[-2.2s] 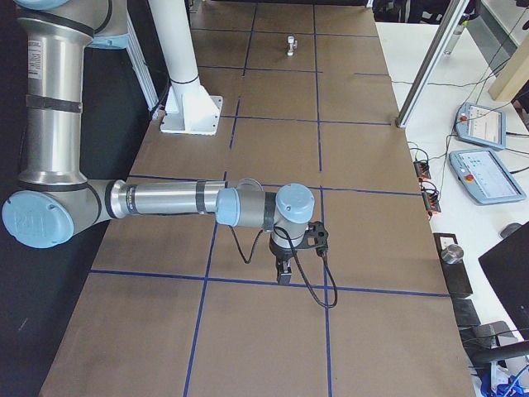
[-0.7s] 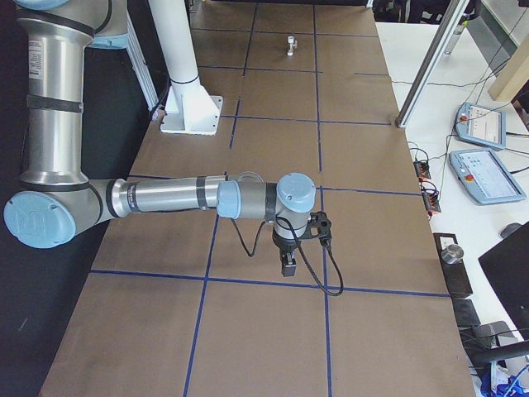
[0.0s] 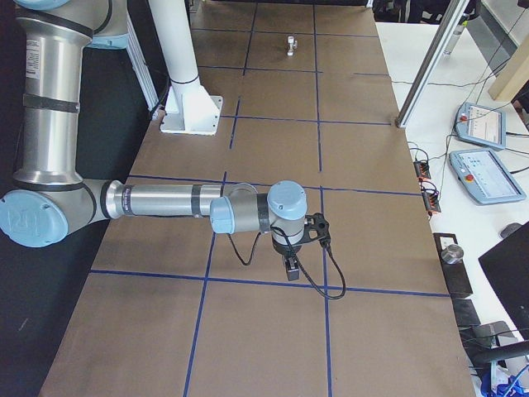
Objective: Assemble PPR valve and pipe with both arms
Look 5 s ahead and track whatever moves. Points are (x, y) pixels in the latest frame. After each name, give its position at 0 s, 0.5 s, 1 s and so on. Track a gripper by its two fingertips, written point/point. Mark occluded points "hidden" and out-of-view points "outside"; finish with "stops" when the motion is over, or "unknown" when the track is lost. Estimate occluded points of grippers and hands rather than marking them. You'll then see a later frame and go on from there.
white PPR valve: (292, 45) (292, 45) (292, 45) (292, 45) (292, 45) (292, 45) (293, 46) (294, 53) (291, 73) (288, 93) (285, 109)
robot's left gripper: (301, 0)/(297, 7) (298, 17)/(296, 23) (294, 31)/(292, 39) (292, 36)/(290, 44) (292, 37)/(290, 45) (292, 40)/(290, 45) (292, 41)/(291, 44) (295, 47)/(294, 50) (292, 67)/(292, 71) (285, 89)/(285, 93) (285, 102)/(287, 107)

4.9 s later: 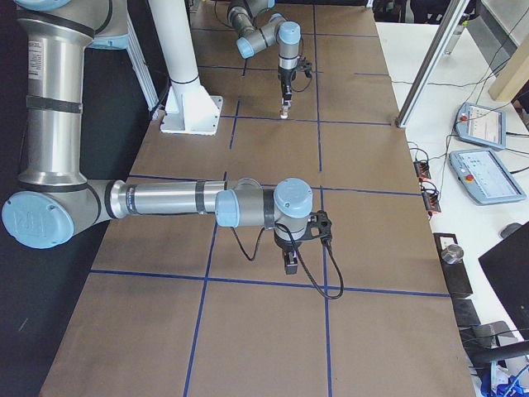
robot's left gripper: (285, 101)/(287, 106) (286, 104)/(287, 109) (286, 104)/(287, 109) (286, 104)/(288, 110) (288, 97)/(290, 108) (293, 79)/(292, 90) (302, 46)/(298, 56) (303, 10)/(299, 18) outside/(291, 2) outside/(291, 1) outside/(287, 3)
robot's right gripper: (284, 240)/(289, 268) (284, 239)/(289, 267) (284, 239)/(289, 267) (284, 239)/(289, 267) (285, 239)/(289, 267) (286, 238)/(291, 266) (290, 234)/(295, 262) (300, 215)/(303, 242) (297, 188)/(297, 212) (288, 197)/(288, 219) (284, 202)/(284, 223)

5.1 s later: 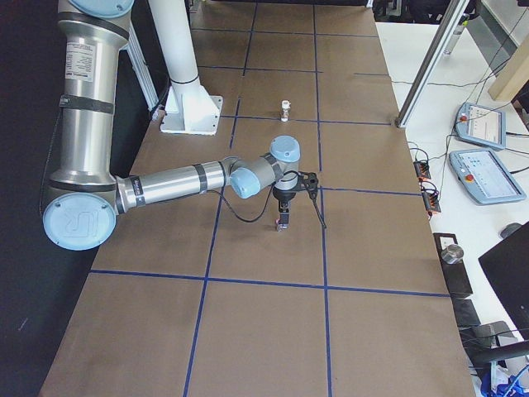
small metal pipe fitting: (281, 225) (281, 225) (281, 225) (281, 225) (281, 225) (292, 202) (303, 177) (304, 148) (298, 117) (293, 99) (291, 94)
robot's right gripper: (284, 203)/(284, 224) (282, 209)/(284, 230) (280, 210)/(282, 231) (279, 213)/(280, 233) (279, 221)/(280, 227) (284, 215)/(284, 221) (302, 181)/(302, 187) (306, 132)/(304, 137) (298, 104)/(295, 107) (295, 90)/(292, 93) (291, 92)/(287, 95)

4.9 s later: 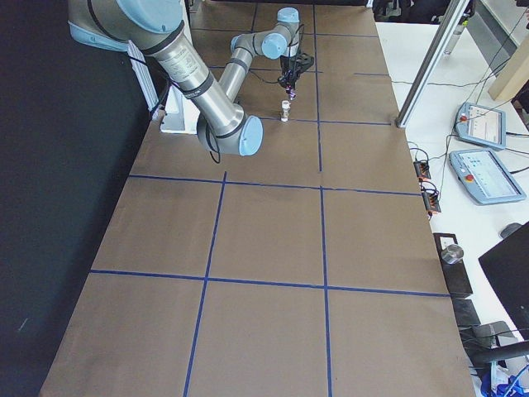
robot's right gripper: (292, 91)/(288, 94) (288, 94)/(285, 97) (287, 95)/(283, 98) (285, 95)/(282, 98) (284, 97)/(281, 100) (285, 98)/(282, 101) (287, 96)/(280, 102) (297, 89)/(286, 99) (323, 105)/(315, 117) (333, 154)/(332, 171) (313, 208)/(319, 230)

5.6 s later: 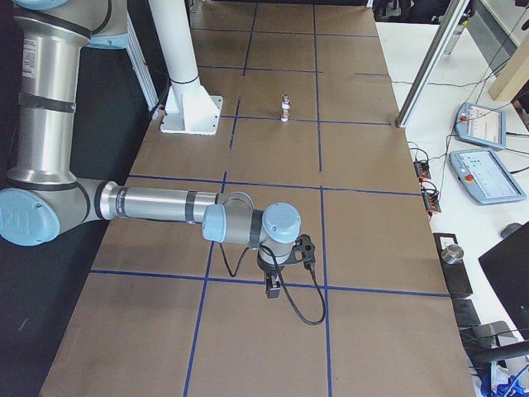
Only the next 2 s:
robot's right gripper: (268, 260)/(272, 289) (262, 268)/(263, 298) stops

